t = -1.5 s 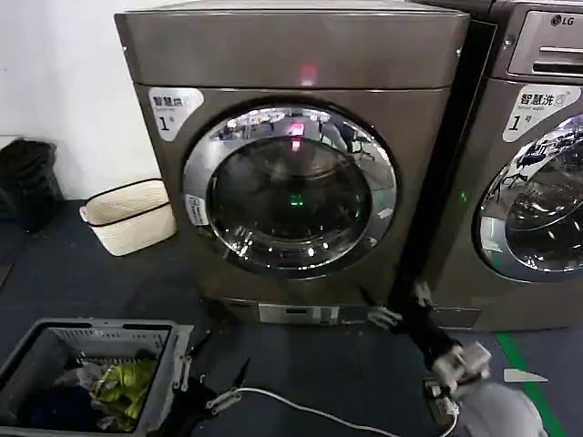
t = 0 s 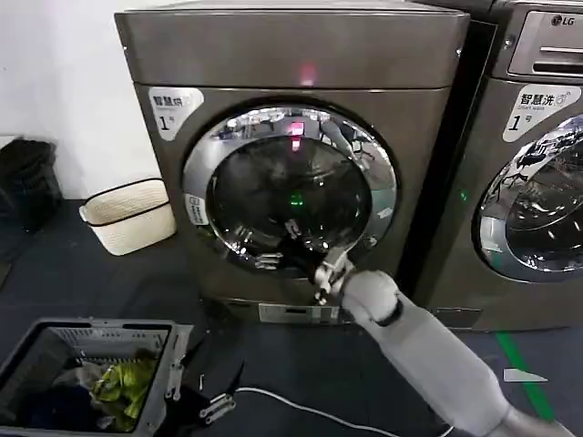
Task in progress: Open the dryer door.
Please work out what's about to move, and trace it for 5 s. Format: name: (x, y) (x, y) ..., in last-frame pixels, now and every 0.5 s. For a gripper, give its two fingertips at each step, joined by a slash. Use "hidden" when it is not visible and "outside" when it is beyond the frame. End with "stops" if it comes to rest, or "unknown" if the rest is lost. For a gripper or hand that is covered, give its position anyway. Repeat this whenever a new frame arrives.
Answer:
round glass dryer door with chrome rim: (290, 189) (290, 189) (290, 189) (290, 189) (290, 189) (287, 198) (283, 212) (283, 229) (299, 253) (313, 262) (320, 267)
left gripper: (206, 335)/(243, 361) (206, 335)/(243, 361) (204, 337)/(242, 361) (203, 337)/(242, 361) (201, 339)/(241, 362) (180, 333)/(220, 356) (147, 321)/(185, 345) (116, 308)/(154, 332) (105, 292)/(148, 311) (149, 275)/(185, 298) (213, 272)/(242, 302)
right gripper: (238, 249)/(275, 214) (220, 240)/(255, 209) (210, 236)/(245, 201) (198, 235)/(232, 199) (191, 235)/(220, 197) (192, 258)/(210, 215) (196, 296)/(202, 246) (207, 335)/(201, 278) (253, 368)/(239, 303) (305, 355)/(290, 293) outside

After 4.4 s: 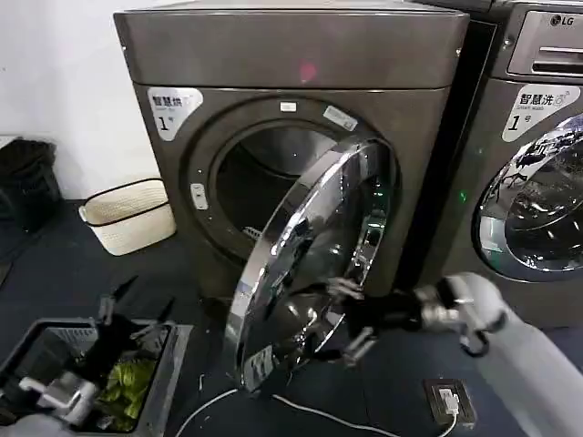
round glass dryer door with chrome rim: (312, 261) (318, 266) (325, 270) (373, 279) (458, 281) (498, 264) (504, 242) (504, 238) (503, 253) stops
left gripper: (137, 276)/(174, 297) (200, 273)/(231, 301) (263, 269)/(287, 306) (318, 261)/(341, 304) (377, 256)/(401, 303) (425, 254)/(446, 300) (447, 239)/(472, 297) (433, 247)/(462, 307) (364, 281)/(382, 329) (265, 300)/(257, 331) (170, 322)/(150, 344)

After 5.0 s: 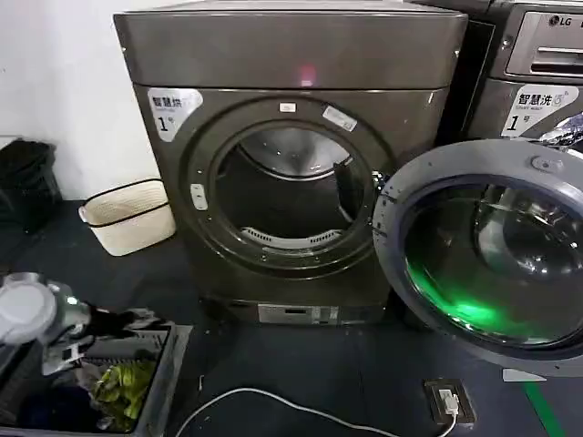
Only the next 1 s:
left gripper: (170, 322)/(150, 344) (138, 331)/(117, 362) (129, 337)/(106, 366)

